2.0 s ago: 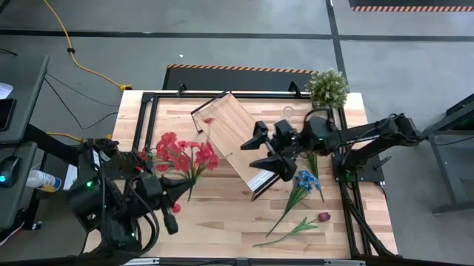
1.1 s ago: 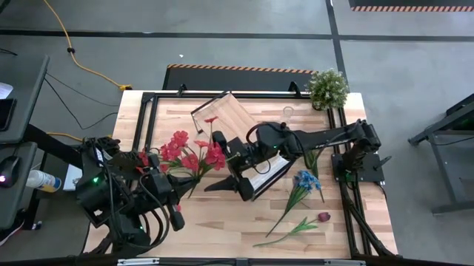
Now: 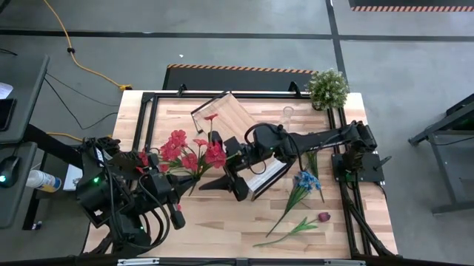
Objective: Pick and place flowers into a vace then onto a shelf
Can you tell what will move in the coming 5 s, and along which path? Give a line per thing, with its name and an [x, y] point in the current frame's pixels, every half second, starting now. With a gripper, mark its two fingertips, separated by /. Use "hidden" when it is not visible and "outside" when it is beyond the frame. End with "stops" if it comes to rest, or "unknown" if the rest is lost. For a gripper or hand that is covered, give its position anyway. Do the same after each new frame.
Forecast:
red flower bunch: [197, 153] [198, 154] [198, 154] [197, 153] [194, 151] [195, 133] [206, 154] [201, 168] [193, 178] [184, 189] [183, 172]
robot's left gripper: [199, 175]/[200, 177] [199, 175]/[200, 177] [199, 176]/[200, 178] [199, 179]/[202, 187] [194, 180]/[199, 193] [177, 196]/[178, 215] [166, 208]/[165, 228] [166, 211]/[166, 231] [170, 218]/[172, 236] [162, 231]/[165, 247] [156, 234]/[159, 249]
robot's right gripper: [200, 187]/[191, 167] [198, 181]/[193, 171] [196, 176]/[195, 175] [194, 171]/[194, 171] [193, 164]/[193, 163] [192, 147]/[192, 147] [201, 167]/[201, 167] [208, 196]/[208, 196] [206, 208]/[206, 208] [188, 195]/[188, 195] [184, 182]/[184, 182]

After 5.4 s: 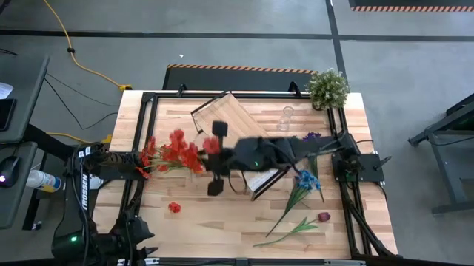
red flower bunch: [183, 154] [181, 122] [178, 122] [180, 119] [181, 116] [182, 115] [181, 116] [177, 120] [176, 125] stops
robot's right gripper: [187, 153]/[187, 153] [186, 126]/[186, 126] [181, 137]/[181, 137] [181, 138]/[181, 138] [184, 129]/[184, 129] [184, 127]/[184, 127] [182, 128]/[182, 128] [180, 133]/[180, 133] [178, 139]/[178, 139] stops

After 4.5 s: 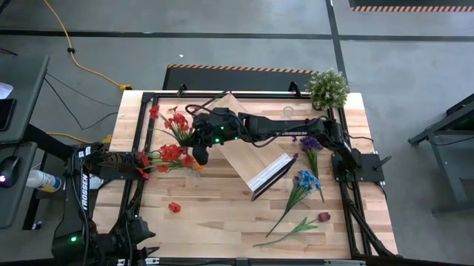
red flower bunch: [176, 128] [174, 129] [172, 136] [173, 139] [174, 145] [175, 153] [176, 162] [175, 164] [173, 162] [171, 159] [170, 157]
robot's right gripper: [180, 143]/[180, 143] [178, 141]/[178, 141] [176, 147]/[176, 147] [179, 149]/[179, 149] [179, 155]/[180, 152] [183, 164]/[183, 157] [187, 172]/[187, 165] [189, 173]/[188, 166] [187, 170]/[186, 163] [185, 165]/[185, 159] [185, 159]/[184, 154]

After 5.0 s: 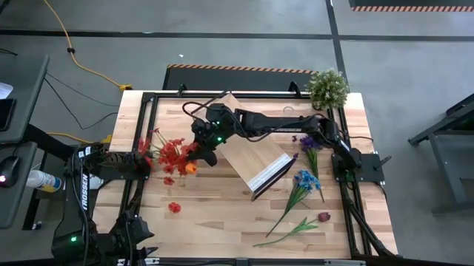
robot's left gripper: [153, 235]/[158, 249] [153, 234]/[158, 248] [154, 233]/[159, 247] [160, 230]/[163, 245] [161, 234]/[165, 249] [173, 237]/[179, 250] [175, 239]/[183, 250] [171, 235]/[181, 242] [174, 215]/[185, 219] [177, 202]/[188, 205] [165, 208]/[176, 212]
robot's right gripper: [185, 159]/[184, 154] [185, 155]/[184, 153] [185, 147]/[184, 145] [188, 142]/[187, 140] [203, 166]/[202, 164] [216, 197]/[214, 196] [220, 201]/[219, 200] [245, 209]/[242, 208] [268, 224]/[264, 224] [269, 224]/[265, 224] [247, 214]/[244, 212]

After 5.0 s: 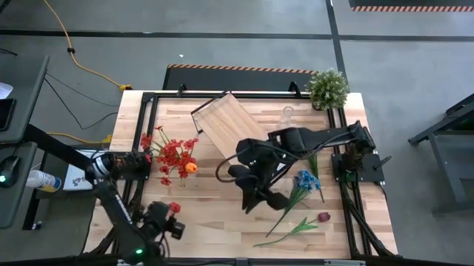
robot's left gripper: [165, 208]/[176, 212] [152, 222]/[163, 227] [143, 225]/[154, 232] [151, 215]/[160, 223] [164, 188]/[174, 193] [174, 178]/[184, 182] [174, 180]/[184, 184] [176, 181]/[186, 186] [178, 177]/[189, 181] stops
robot's right gripper: [247, 214]/[244, 212] [232, 223]/[230, 221] [217, 211]/[216, 208] [224, 211]/[223, 208] [246, 209]/[246, 206] [255, 213]/[255, 209] [249, 206]/[248, 202] [244, 207]/[243, 203] stops

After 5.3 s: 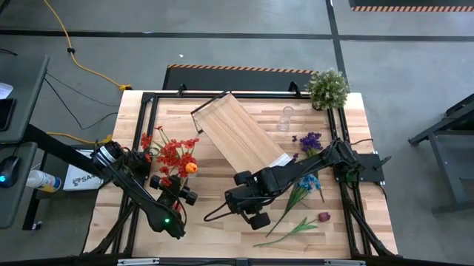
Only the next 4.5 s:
robot's left gripper: [178, 174]/[188, 178] [179, 172]/[189, 177] [180, 169]/[190, 173] [181, 167]/[190, 172] [184, 170]/[188, 171] [183, 170]/[186, 171] [184, 172]/[187, 173] [186, 172]/[188, 173] [189, 175]/[191, 176] [191, 175]/[194, 176]

